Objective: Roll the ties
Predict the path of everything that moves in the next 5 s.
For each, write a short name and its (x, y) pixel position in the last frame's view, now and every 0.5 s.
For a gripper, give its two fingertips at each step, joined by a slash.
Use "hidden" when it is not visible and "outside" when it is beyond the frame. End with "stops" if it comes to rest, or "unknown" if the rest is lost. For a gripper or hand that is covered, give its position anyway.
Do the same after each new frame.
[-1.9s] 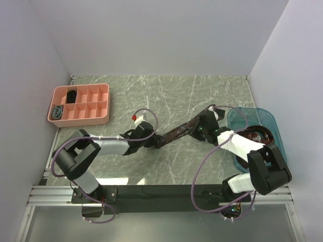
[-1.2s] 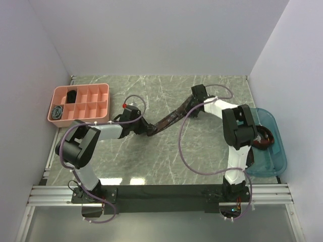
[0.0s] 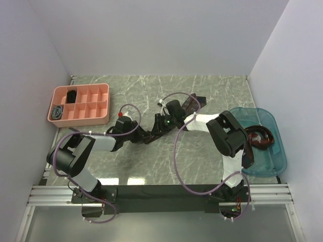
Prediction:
brown patterned tie: (177, 118) (177, 120) (177, 122) (177, 123) (177, 123) (177, 124) (177, 125) (177, 125) (176, 126) (176, 126) (174, 127)
robot's left gripper: (148, 136)/(149, 135) (148, 138)/(150, 138) (148, 139)/(150, 139) (141, 140)/(147, 136) (144, 145)/(150, 141) (144, 145)/(149, 141) (140, 144)/(145, 140) (140, 145)/(144, 141) (142, 144)/(144, 142) (140, 144)/(142, 143) (138, 144)/(141, 143)
robot's right gripper: (151, 134)/(154, 133) (147, 134)/(150, 133) (150, 135)/(150, 135) (153, 138)/(153, 138) (151, 139)/(151, 139) (149, 139)/(149, 139) (148, 139)/(148, 139) (147, 139)/(147, 139) (147, 139)/(148, 139) (151, 136)/(152, 136) (148, 141)/(150, 140)

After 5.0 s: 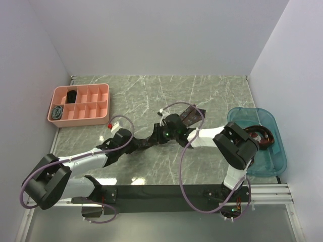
brown patterned tie: (174, 128) (172, 129) (171, 130) (171, 130) (173, 129) (173, 129) (174, 129) (174, 121) (172, 108) stops
robot's left gripper: (138, 144)/(141, 142) (135, 144)/(138, 142) (136, 149)/(138, 147) (136, 147)/(139, 145) (136, 146)/(139, 145) (136, 148)/(139, 146) (137, 147)/(140, 145) (142, 138)/(144, 136) (144, 126)/(146, 124) (142, 128)/(144, 126) (141, 129)/(144, 127)
robot's right gripper: (148, 141)/(151, 141) (148, 145)/(153, 142) (143, 142)/(146, 140) (146, 149)/(152, 144) (144, 154)/(150, 147) (148, 151)/(155, 145) (163, 142)/(166, 143) (164, 128)/(166, 129) (164, 122)/(170, 123) (148, 133)/(155, 128) (149, 141)/(160, 133)

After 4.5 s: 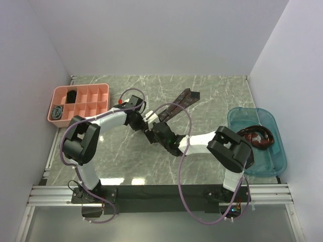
brown patterned tie: (174, 108) (173, 109) (173, 110) (173, 112) (172, 114) (172, 117) (172, 118) (172, 119) (172, 121) (178, 123) (182, 127)
robot's left gripper: (142, 128)/(144, 126) (141, 129)/(143, 127) (140, 130)/(143, 128) (140, 131)/(143, 129) (139, 133)/(142, 131) (140, 136)/(142, 135) (139, 135)/(141, 134) (134, 131)/(138, 129) (126, 118)/(132, 113) (132, 132)/(139, 125) (145, 138)/(152, 131)
robot's right gripper: (147, 133)/(154, 127) (149, 141)/(161, 133) (144, 140)/(156, 130) (141, 138)/(148, 130) (140, 137)/(147, 130) (138, 137)/(144, 131) (139, 136)/(143, 133) (139, 137)/(142, 134) (139, 138)/(141, 136) (150, 138)/(152, 137) (154, 142)/(156, 143)

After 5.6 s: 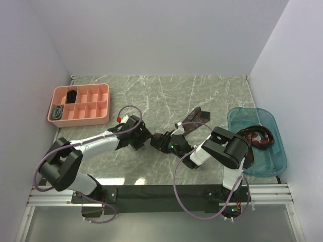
brown patterned tie: (182, 129) (182, 129) (180, 129) (178, 131) (178, 131) (178, 131) (178, 131) (178, 131) (176, 134) (173, 132) (170, 131)
robot's left gripper: (144, 144)/(152, 136) (148, 145)/(155, 139) (144, 145)/(152, 137) (126, 146)/(134, 136) (129, 149)/(137, 140) (132, 144)/(139, 135) (140, 144)/(141, 142) (140, 143)/(141, 142) (138, 146)/(138, 145) (133, 142)/(134, 141) (128, 133)/(129, 132)
robot's right gripper: (153, 143)/(154, 144) (152, 143)/(154, 144) (150, 143)/(152, 143) (143, 144)/(145, 143) (143, 145)/(145, 143) (143, 145)/(145, 143) (143, 146)/(145, 144) (147, 151)/(154, 144) (165, 138)/(169, 137) (168, 135)/(171, 136) (159, 128)/(161, 128)

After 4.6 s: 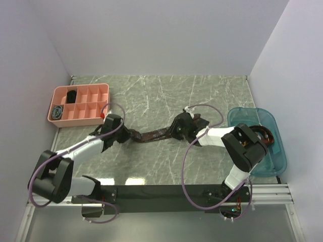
brown patterned tie: (172, 131) (169, 132) (167, 132) (165, 133) (165, 133) (166, 133) (168, 132) (171, 132) stops
robot's left gripper: (132, 135)/(133, 135) (127, 133)/(127, 132) (126, 135)/(127, 135) (130, 137)/(131, 137) (127, 138)/(128, 138) (132, 139)/(133, 139) (138, 141)/(139, 141) (139, 142)/(143, 142) (141, 142)/(148, 142) (142, 142)/(149, 142) (143, 142)/(151, 142)
robot's right gripper: (167, 132)/(170, 134) (153, 125)/(154, 125) (148, 138)/(148, 138) (148, 138)/(148, 138) (151, 138)/(151, 138) (151, 138)/(151, 138) (152, 137)/(152, 137) (152, 137)/(152, 137) (150, 135)/(152, 136) (144, 133)/(148, 134) (148, 139)/(148, 139)

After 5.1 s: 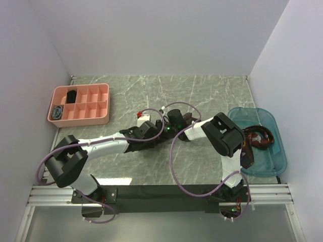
robot's left gripper: (142, 142)/(152, 142) (136, 134)/(152, 139) (140, 133)/(152, 142) (142, 137)/(151, 146) (145, 141)/(149, 144) (146, 141)/(148, 143) (142, 139)/(152, 146) (143, 142)/(152, 148) (146, 144)/(151, 149) stops

